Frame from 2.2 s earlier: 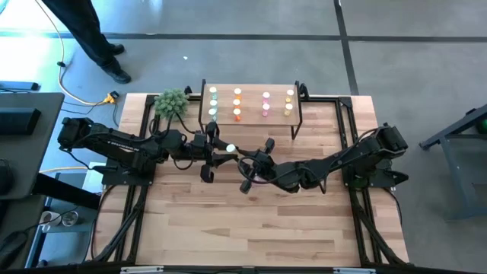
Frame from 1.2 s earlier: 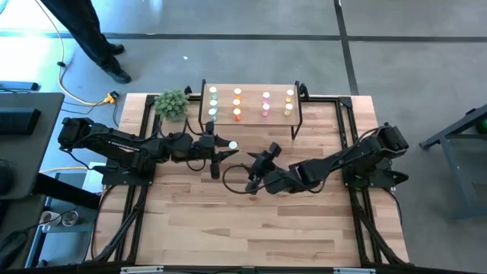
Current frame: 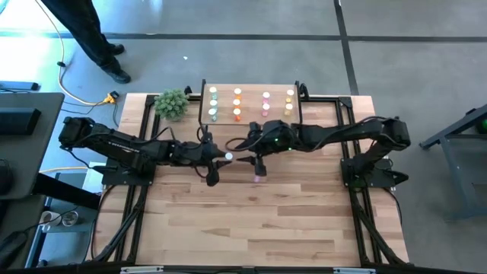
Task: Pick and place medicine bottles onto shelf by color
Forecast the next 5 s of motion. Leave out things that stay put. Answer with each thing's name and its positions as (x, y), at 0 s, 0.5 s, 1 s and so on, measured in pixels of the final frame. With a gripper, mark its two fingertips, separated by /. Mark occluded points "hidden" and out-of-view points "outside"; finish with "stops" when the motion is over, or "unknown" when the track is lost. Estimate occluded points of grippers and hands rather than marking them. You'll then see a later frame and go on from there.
yellow bottle with white cap: (228, 158) (228, 164) (228, 163) (228, 163) (229, 163) (229, 163) (230, 162) (237, 155) (252, 138) (272, 125) (288, 120)
robot's right gripper: (238, 159)/(237, 149) (231, 164)/(230, 154) (228, 166)/(228, 156) (228, 166)/(228, 156) (228, 165)/(228, 158) (228, 164)/(228, 159) (229, 164)/(228, 158) (233, 158)/(233, 153) (247, 139)/(247, 134) (267, 126)/(268, 121) (287, 116)/(290, 111)

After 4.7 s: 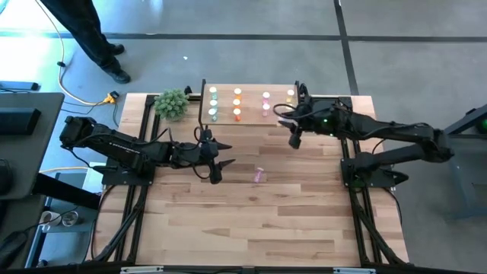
yellow bottle with white cap: (281, 123) (293, 118) (294, 126) (292, 119) stops
robot's right gripper: (277, 121)/(278, 116) (289, 116)/(291, 112) (290, 124)/(293, 120) (289, 118)/(291, 114) (285, 117)/(287, 113) (286, 115)/(288, 111) (287, 112)/(289, 108) (287, 113)/(290, 109) stops

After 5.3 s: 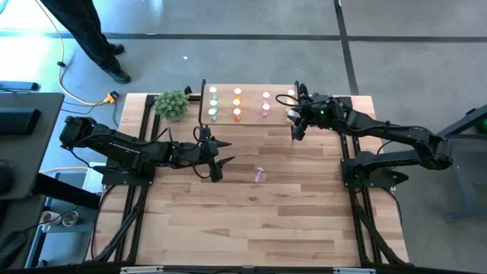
robot's left gripper: (231, 145)/(235, 157) (231, 145)/(235, 157) (231, 145)/(234, 157) (231, 146)/(234, 158) (226, 149)/(230, 160) (222, 152)/(225, 163) (207, 143)/(211, 154) (202, 138)/(206, 149) stops
robot's right gripper: (287, 116)/(291, 110) (287, 116)/(291, 109) (284, 113)/(287, 106) (279, 126)/(281, 119) (275, 153)/(277, 146) (261, 170)/(263, 162) (256, 173)/(260, 167) (259, 171)/(266, 166) (258, 179)/(267, 176) (252, 177)/(262, 176) (253, 177)/(263, 176)

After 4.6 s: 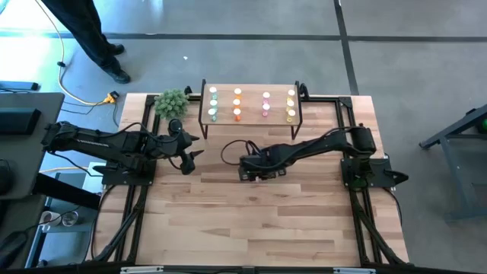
pink bottle with white cap: (259, 175) hidden hidden hidden hidden (229, 164) (228, 161) (224, 160) (223, 157) (221, 155) (218, 155)
robot's left gripper: (200, 139)/(204, 151) (200, 139)/(204, 151) (200, 141)/(203, 152) (200, 143)/(204, 155) (201, 145)/(204, 157) (207, 148)/(208, 160) (215, 147)/(214, 159) (225, 151)/(222, 165) stops
robot's right gripper: (252, 177)/(261, 176) (253, 177)/(262, 176) (255, 180)/(263, 178) (258, 180)/(261, 179) (250, 179)/(252, 177) (232, 171)/(233, 167) (226, 167)/(226, 163) (222, 164)/(222, 160) (222, 164)/(222, 159) (220, 162)/(220, 157) (216, 163)/(217, 158)

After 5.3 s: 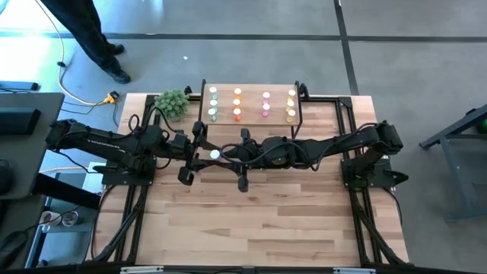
pink bottle with white cap: (217, 156) (217, 156) (218, 153) (219, 149) (220, 145) (226, 145) (233, 144) stops
robot's left gripper: (223, 150)/(220, 161) (223, 153)/(221, 160) (223, 153)/(221, 159) (225, 145)/(225, 152) (223, 143)/(224, 149) (227, 142)/(229, 148) (237, 140)/(239, 146) stops
robot's right gripper: (216, 163)/(217, 158) (216, 163)/(217, 158) (217, 165)/(218, 156) (231, 159)/(233, 148) (237, 143)/(238, 132) (237, 144)/(235, 133) (239, 141)/(237, 130) (237, 146)/(235, 135) (236, 148)/(234, 138) stops

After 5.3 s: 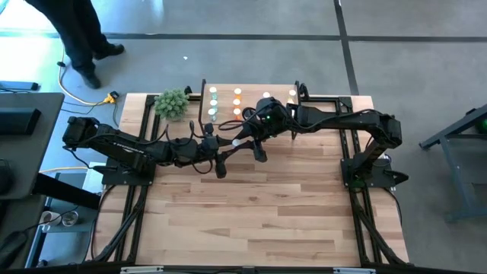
pink bottle with white cap: (235, 145) (239, 139) (243, 134) (257, 123) (267, 115) stops
robot's right gripper: (235, 148)/(234, 142) (236, 148)/(235, 143) (240, 140)/(240, 134) (259, 113)/(259, 107) (265, 117)/(265, 112) (264, 121)/(264, 116) (263, 116)/(264, 112) stops

